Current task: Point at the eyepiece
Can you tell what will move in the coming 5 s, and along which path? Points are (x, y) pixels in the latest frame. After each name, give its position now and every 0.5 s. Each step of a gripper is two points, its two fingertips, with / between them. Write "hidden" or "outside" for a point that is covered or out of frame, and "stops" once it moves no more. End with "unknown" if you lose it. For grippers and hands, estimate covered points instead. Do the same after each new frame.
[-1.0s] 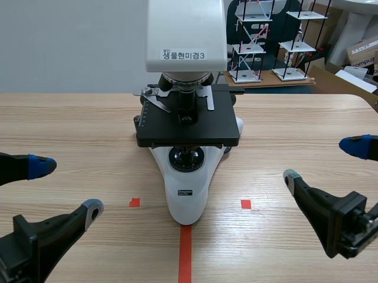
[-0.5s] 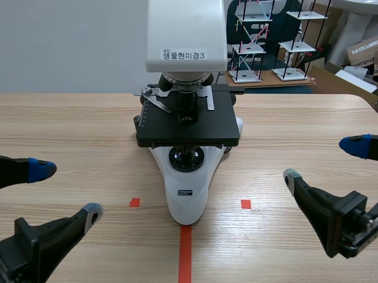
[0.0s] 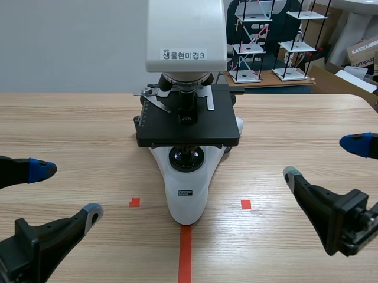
robot's right gripper: (296, 173)/(349, 144) (296, 175)/(349, 144) outside outside outside outside outside stops

